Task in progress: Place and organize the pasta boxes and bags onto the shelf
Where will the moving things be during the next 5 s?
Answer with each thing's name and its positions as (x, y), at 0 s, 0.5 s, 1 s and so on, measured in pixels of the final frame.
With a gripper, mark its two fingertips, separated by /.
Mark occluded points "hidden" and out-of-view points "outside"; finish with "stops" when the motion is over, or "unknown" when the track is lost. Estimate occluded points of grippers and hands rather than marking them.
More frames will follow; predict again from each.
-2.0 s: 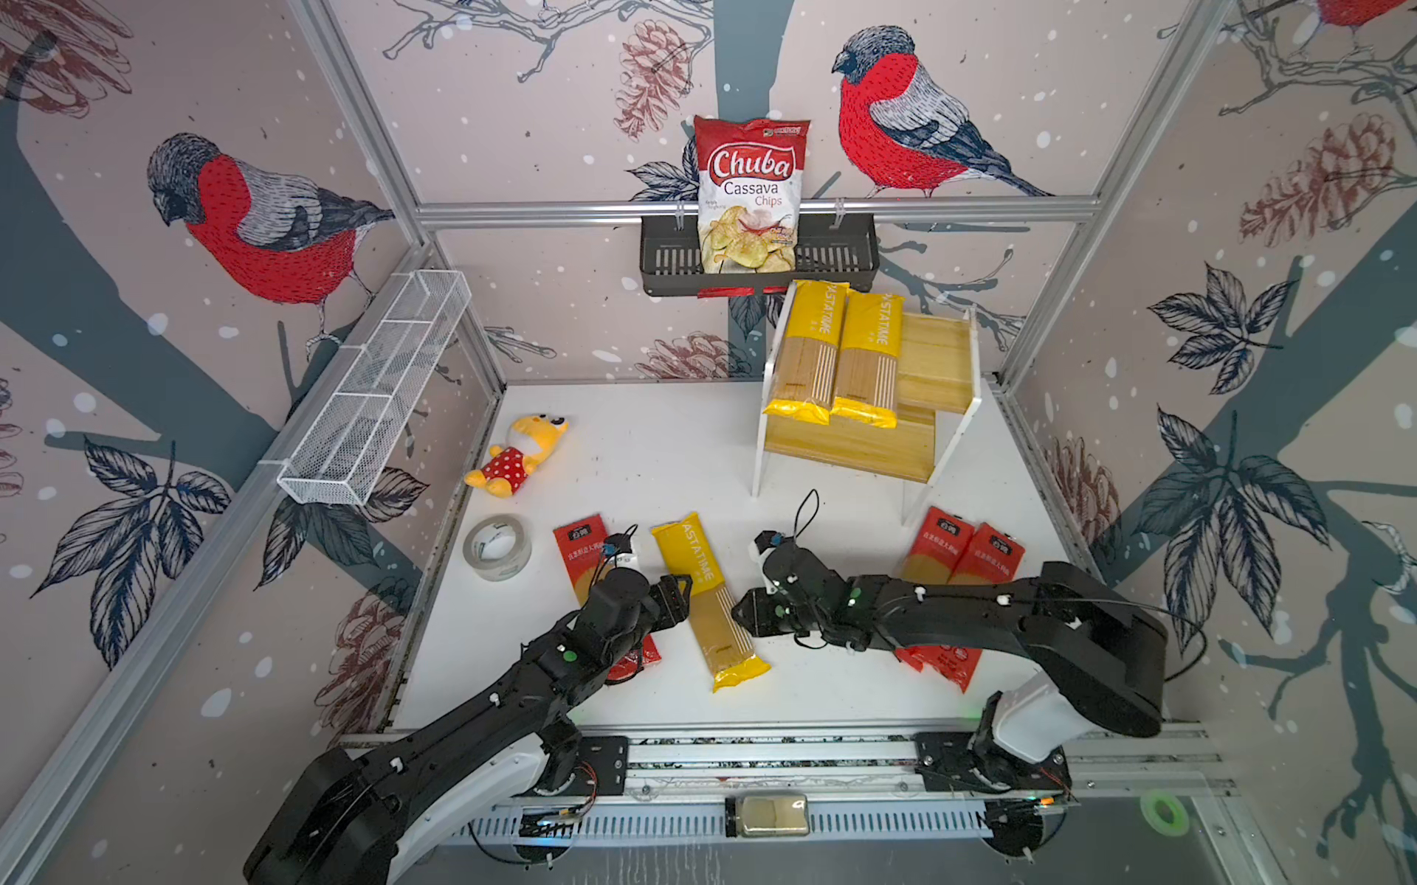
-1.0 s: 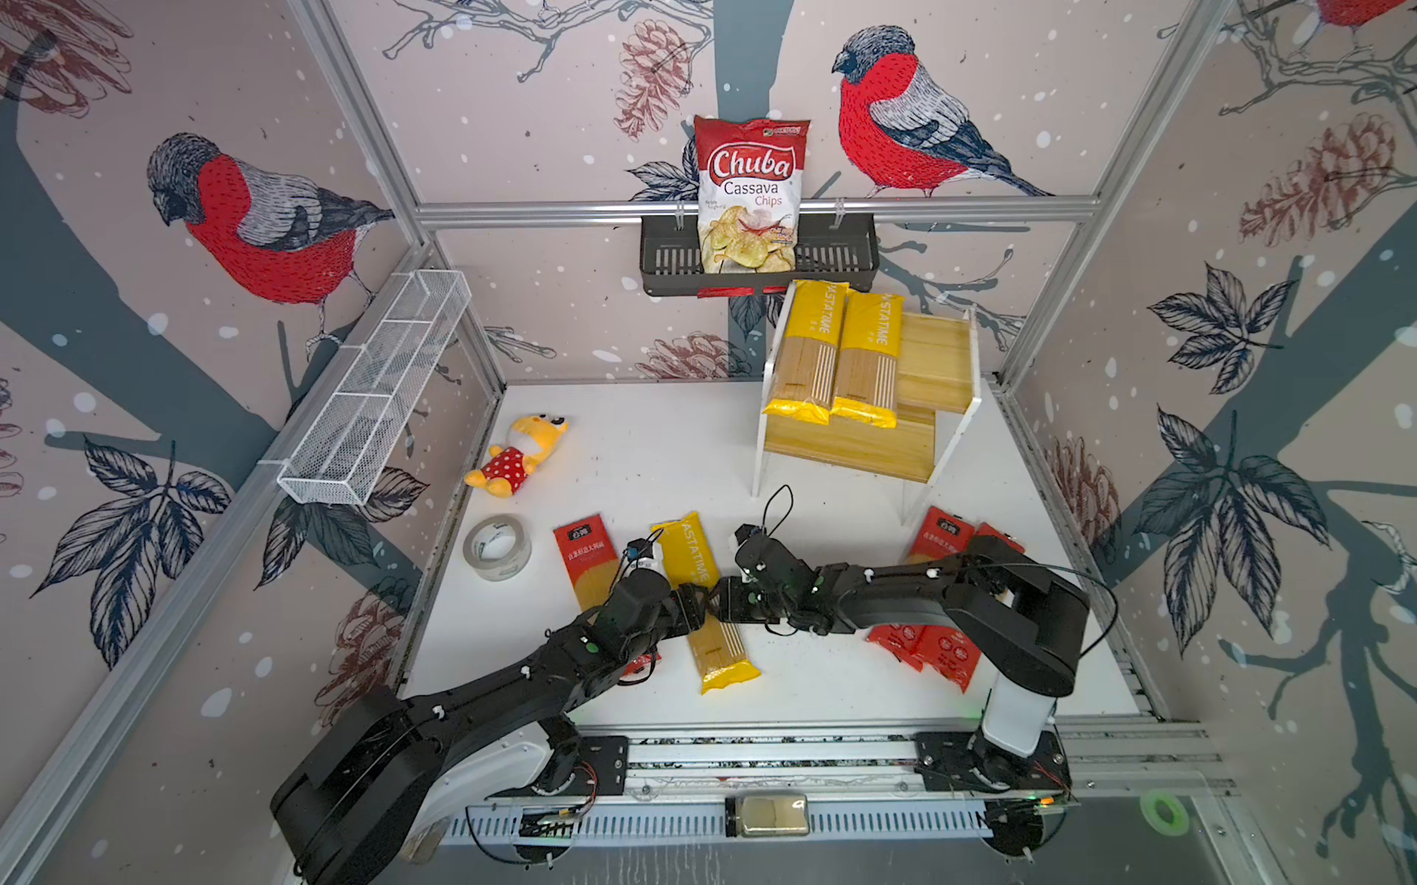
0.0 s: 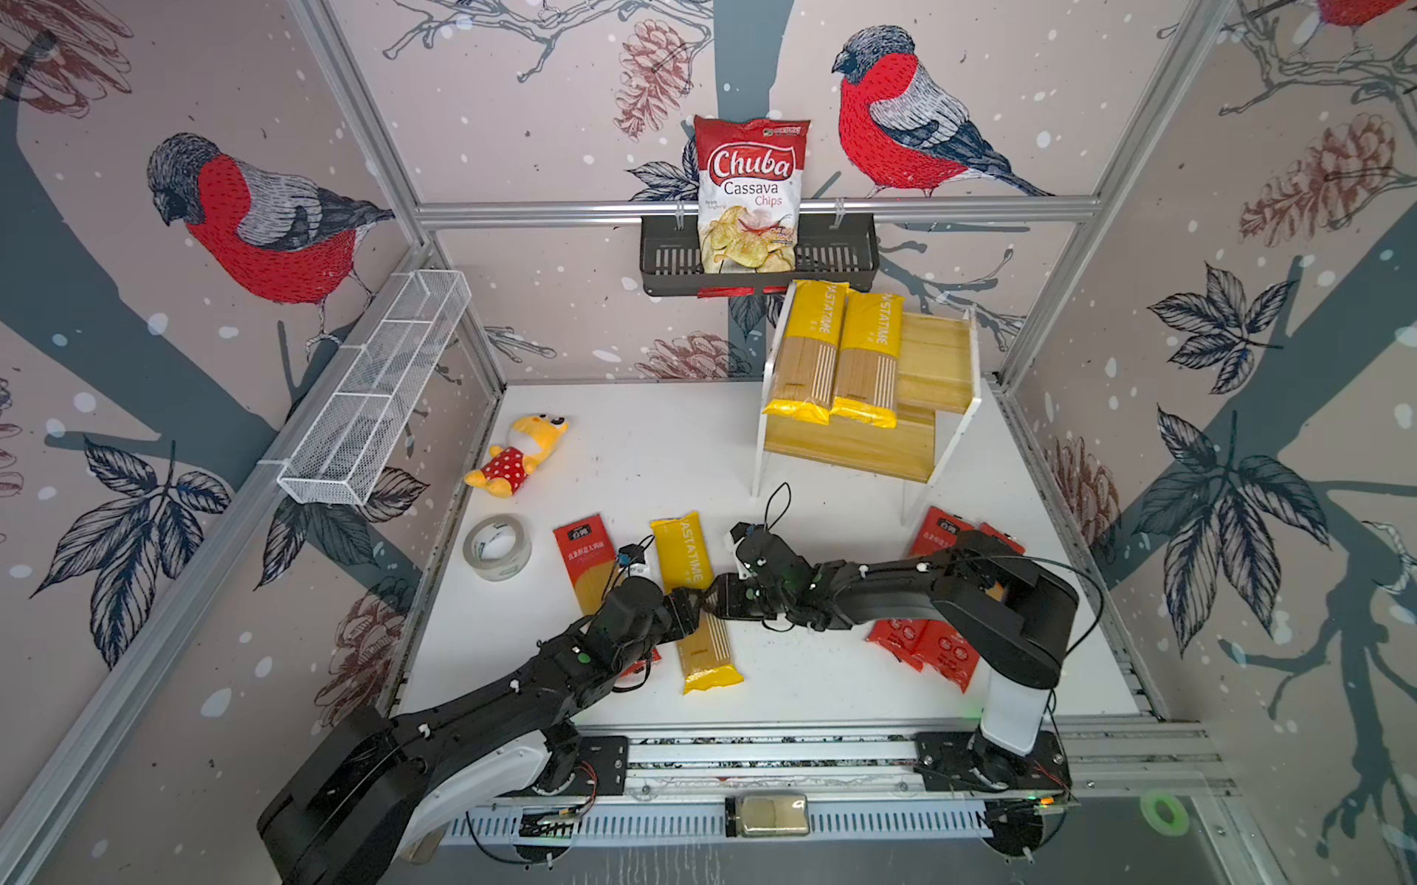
yellow spaghetti bag: (695, 600) (691, 597) (699, 589) (714, 547) (728, 513) (726, 507) (720, 507) (720, 507) (726, 496) (735, 457) (734, 444)
robot's left gripper: (669, 602)/(700, 594) (671, 599)/(697, 591) (640, 531)/(669, 522) (632, 496)/(663, 491) (667, 506)/(689, 507) (710, 489)/(724, 498) (721, 484)/(729, 493) (726, 486)/(730, 491) (735, 473)/(738, 477) (742, 430)/(745, 432) (741, 415)/(744, 415)
robot's right gripper: (699, 603)/(716, 604) (695, 601)/(702, 601) (701, 597)/(705, 596) (711, 553)/(715, 551) (736, 523)/(739, 522) (732, 521)/(734, 519) (728, 523)/(730, 521) (732, 523)/(734, 521) (737, 513)/(742, 509) (761, 524)/(774, 516) (767, 525)/(779, 517)

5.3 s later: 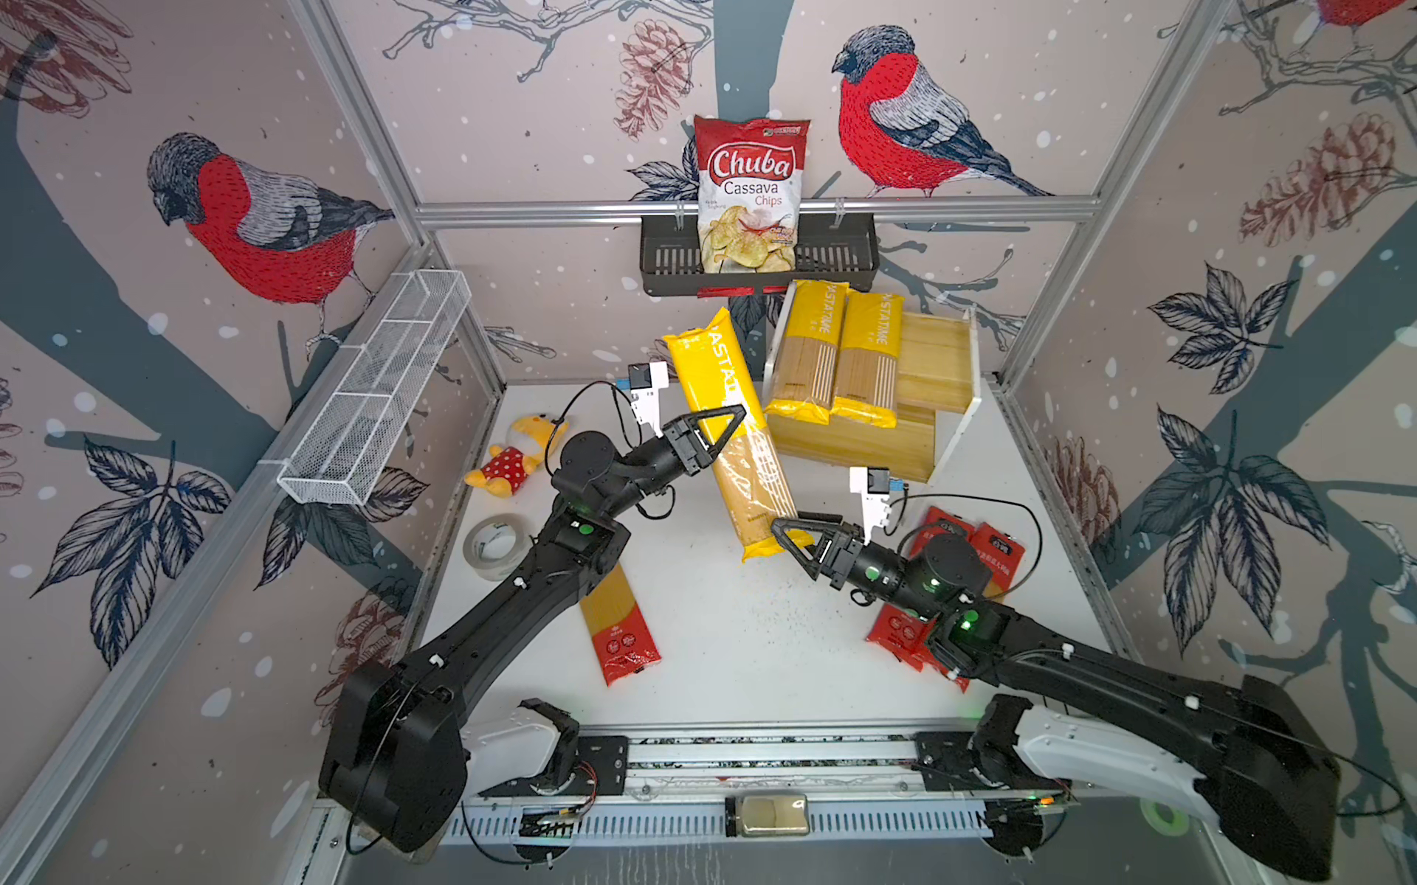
yellow spaghetti bag: (733, 436) (744, 441) (760, 429) (849, 375) (925, 358) stops
robot's left gripper: (739, 409)/(742, 408) (754, 417)/(756, 415) (752, 410)/(757, 406) (741, 426)/(748, 425) (736, 465)/(745, 462) (738, 476)/(748, 473) (739, 480)/(749, 477) (753, 485)/(764, 483) (752, 485)/(764, 484) (739, 489)/(756, 490) (657, 541)/(691, 533)
robot's right gripper: (774, 523)/(781, 515) (777, 507)/(781, 502) (787, 497)/(788, 495) (850, 438)/(851, 439) (949, 390)/(950, 395) (935, 386)/(935, 393) (942, 388)/(941, 411) (933, 406)/(933, 420) (932, 400)/(933, 411) (910, 433)/(912, 455) (764, 547)/(785, 558)

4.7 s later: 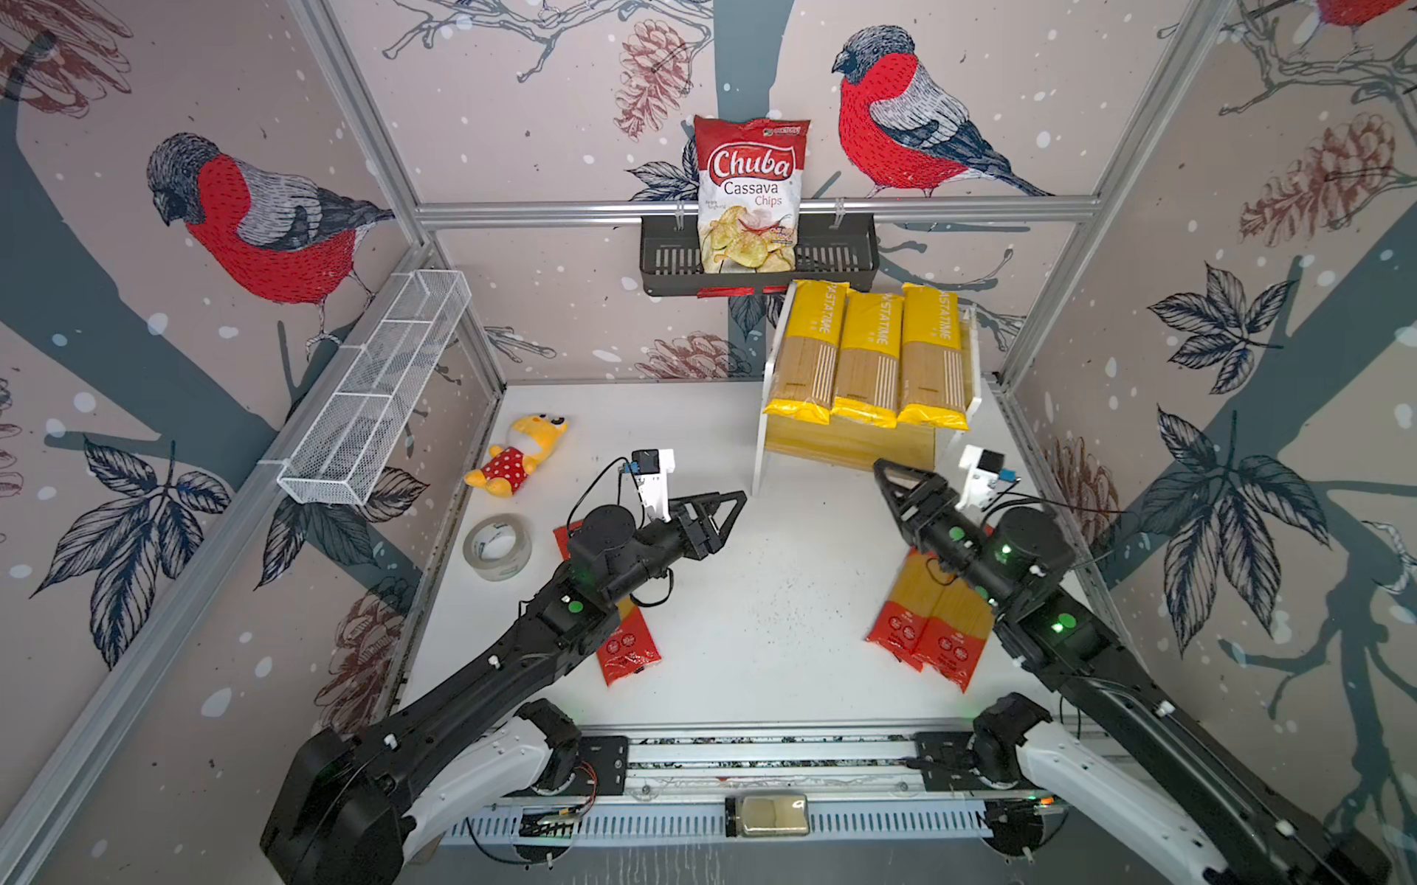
red spaghetti bag: (607, 597) (607, 597) (607, 597) (607, 597) (616, 593) (654, 587) (704, 595) stops
robot's left gripper: (720, 495)/(743, 496) (621, 557)/(658, 540) (571, 610)/(605, 576) (584, 621)/(614, 587) (595, 612)/(622, 582) (627, 606)/(654, 581) (651, 598)/(680, 578) (654, 595)/(683, 578) (668, 602)/(692, 588) stops
robot's right gripper: (874, 464)/(880, 483) (717, 563)/(742, 568) (628, 588)/(654, 582) (617, 606)/(641, 600) (627, 604)/(637, 602) (669, 596)/(673, 596) (722, 605)/(725, 605) (725, 587)/(742, 593) (711, 593)/(729, 598) (723, 595)/(737, 600) (702, 591)/(718, 596)

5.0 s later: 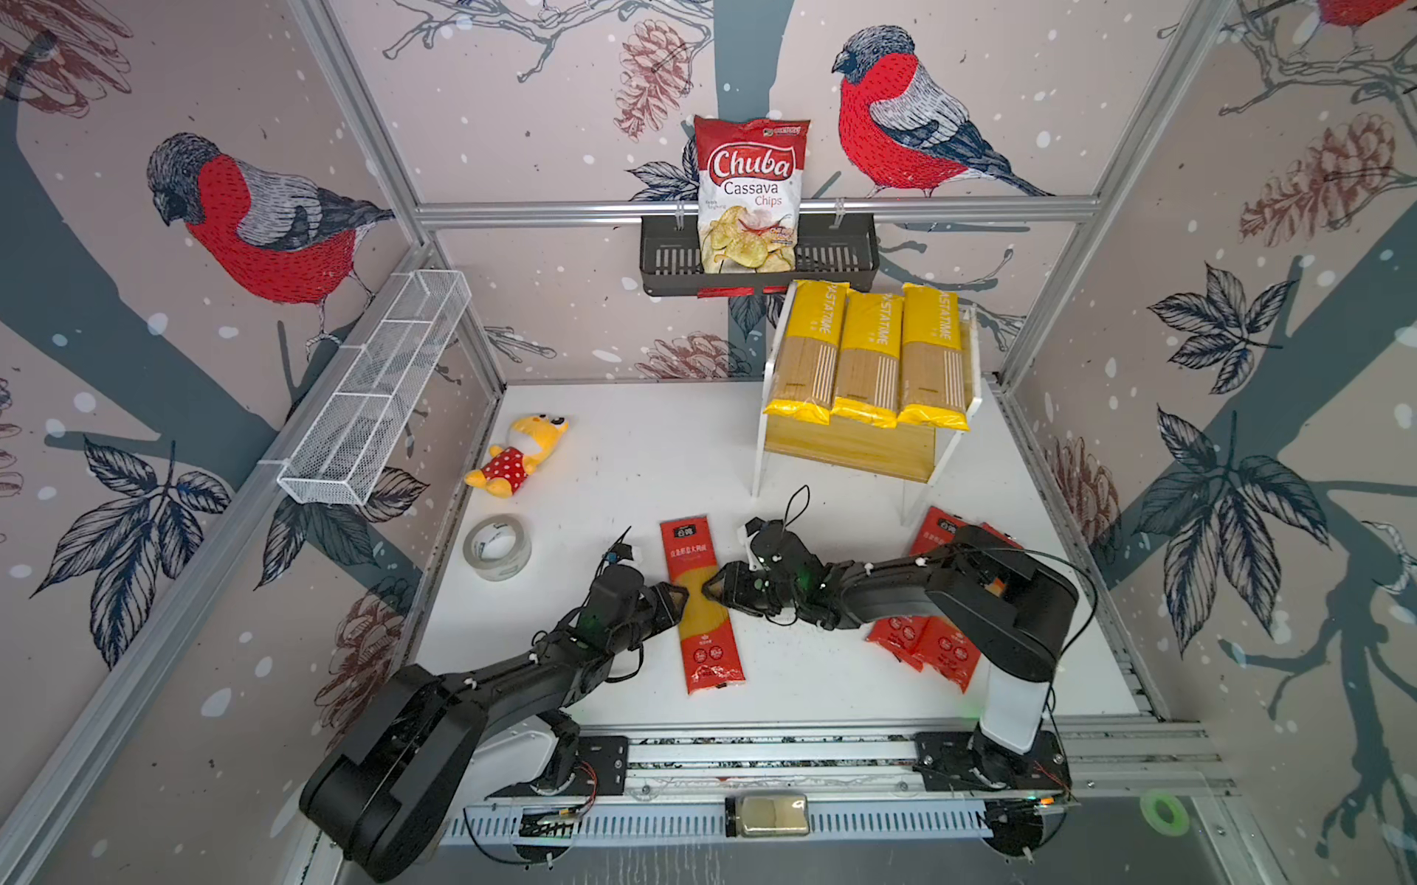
red spaghetti bag: (702, 602) (704, 597) (712, 596) (719, 585) (725, 569) (728, 559) stops
robot's left gripper: (672, 601)/(687, 594) (684, 593)/(692, 589) (680, 569)/(691, 564) (675, 546)/(690, 541) (676, 534)/(697, 531) (679, 525)/(700, 525) (685, 525)/(704, 528) (689, 522)/(707, 530) (696, 525)/(711, 532) (710, 519)/(721, 527) (719, 514)/(723, 518)
robot's right gripper: (702, 591)/(718, 596) (707, 591)/(711, 592) (712, 591)/(715, 592) (716, 575)/(719, 575) (723, 561)/(726, 561) (728, 554)/(730, 554) (728, 551)/(730, 550) (735, 542)/(737, 542) (744, 540)/(745, 539) (736, 543)/(736, 542) (736, 547)/(737, 547)

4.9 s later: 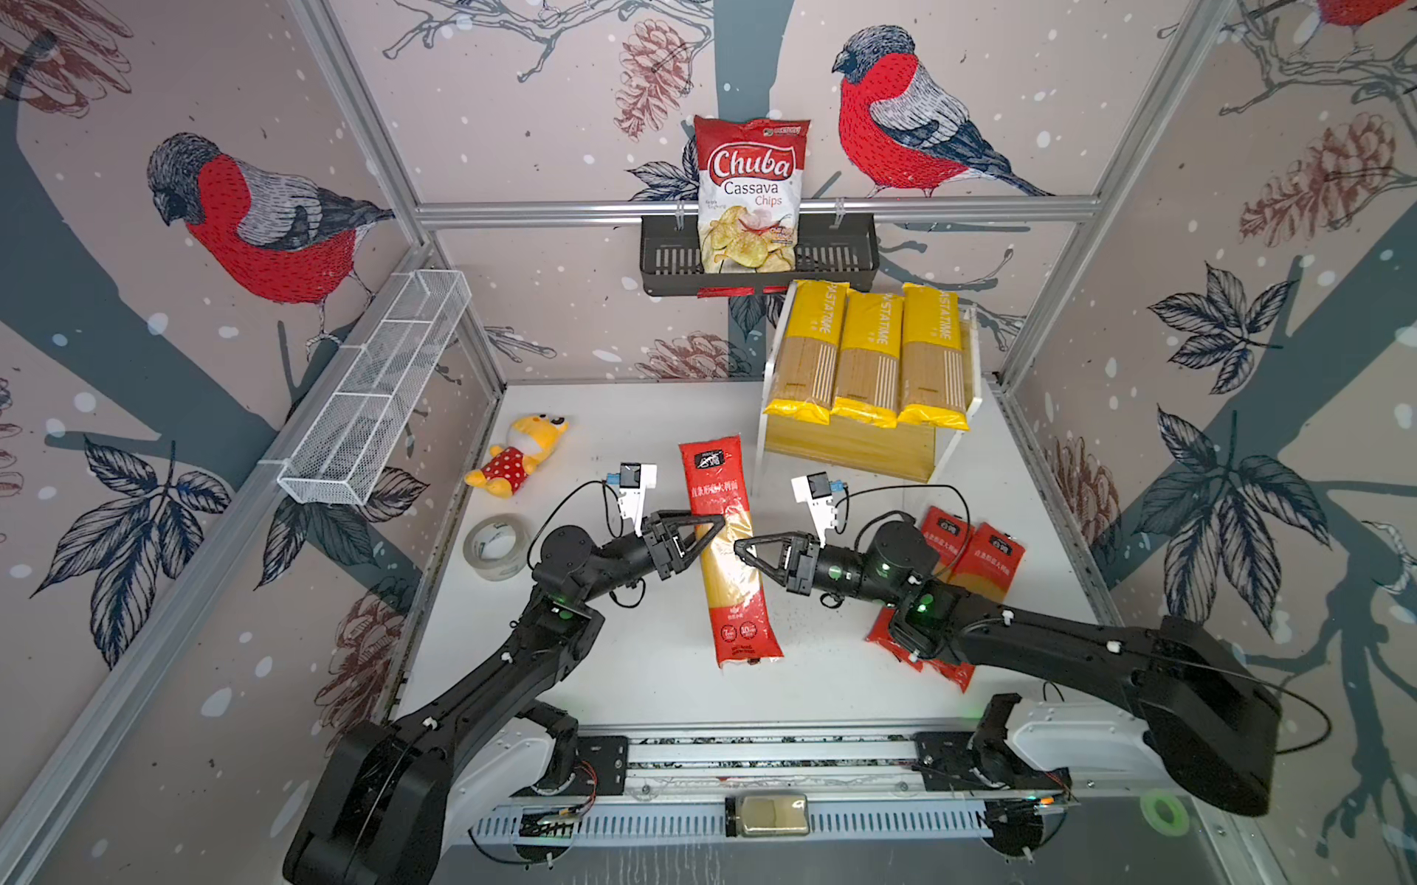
red spaghetti bag: (731, 551) (733, 547) (722, 538) (723, 522) (721, 513) (724, 510) (754, 520) (801, 516) (822, 474) (805, 432) (802, 424)
robot's left gripper: (717, 515)/(723, 521) (724, 510)/(728, 513) (720, 499)/(722, 499) (708, 476)/(709, 474) (709, 475)/(709, 472) (706, 473)/(707, 466) (700, 483)/(703, 475) (680, 494)/(687, 485) (677, 516)/(685, 507) (685, 528)/(693, 518) (692, 529)/(701, 519)
robot's right gripper: (735, 546)/(736, 546) (741, 545)/(741, 544) (745, 550)/(750, 550) (747, 575)/(755, 575) (737, 573)/(742, 572) (735, 570)/(736, 570) (766, 568)/(768, 568) (804, 575)/(807, 576) (832, 506)/(835, 509) (795, 470)/(798, 475) (799, 467)/(806, 483)

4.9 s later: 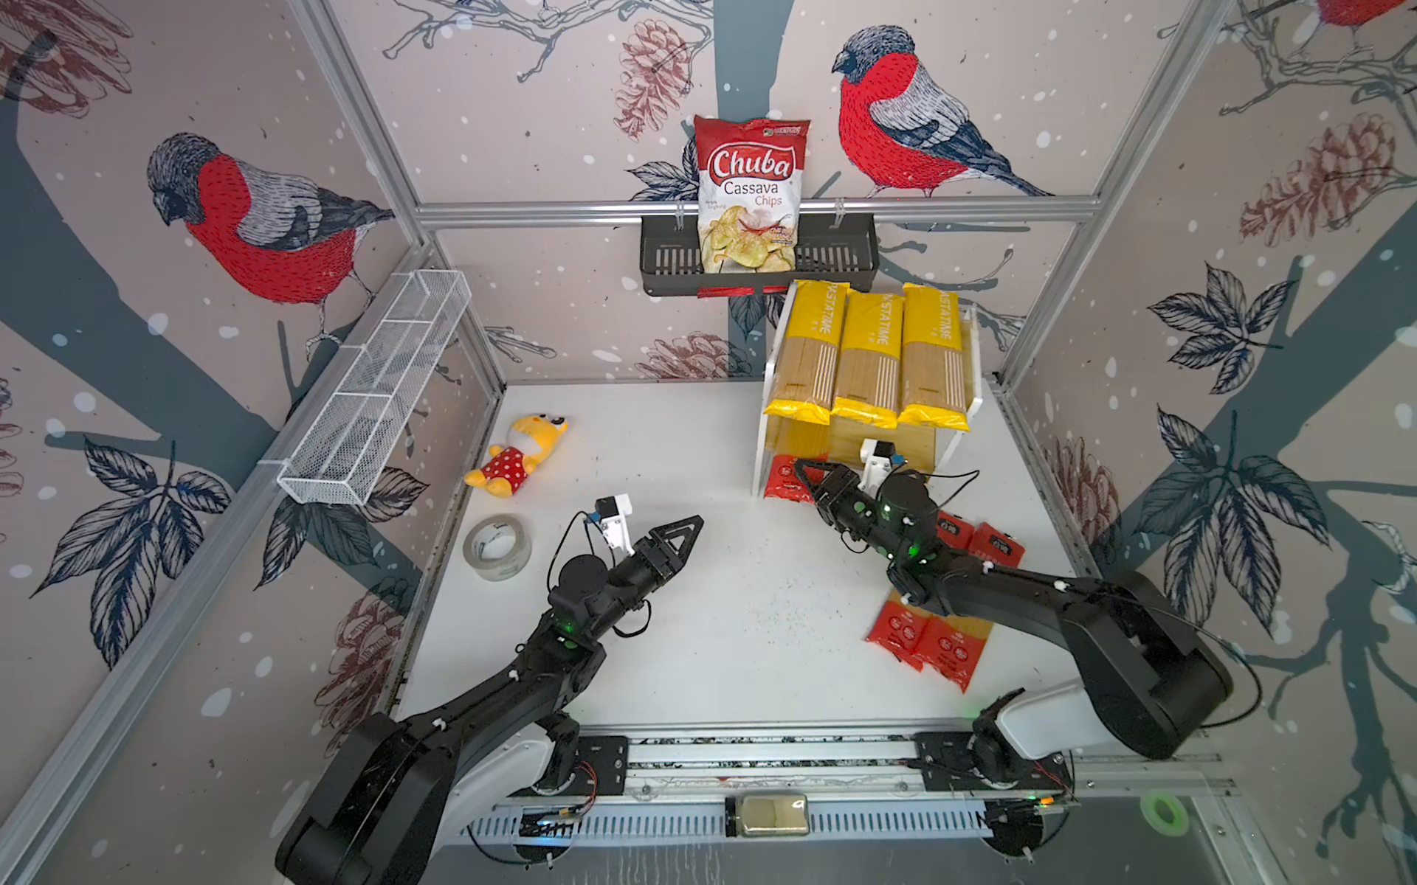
red spaghetti bag: (921, 586) (921, 586) (921, 586) (921, 586) (921, 586) (917, 586) (913, 585) (898, 587) (854, 597) stops
robot's left gripper: (691, 530)/(700, 520) (713, 531)/(727, 526) (708, 541)/(723, 536) (708, 544)/(724, 538) (707, 544)/(723, 538) (748, 570)/(775, 580) (766, 589)/(797, 603) (754, 581)/(787, 593) (733, 580)/(767, 588) (797, 584)/(830, 600) (803, 595)/(830, 608)
robot's right gripper: (797, 463)/(803, 477) (794, 482)/(802, 499) (799, 476)/(802, 481) (794, 465)/(797, 473) (793, 467)/(799, 484) (805, 546)/(826, 562) (871, 589)/(904, 610) (826, 596)/(859, 609) (788, 597)/(819, 607) (886, 581)/(905, 608) (893, 577)/(906, 604)

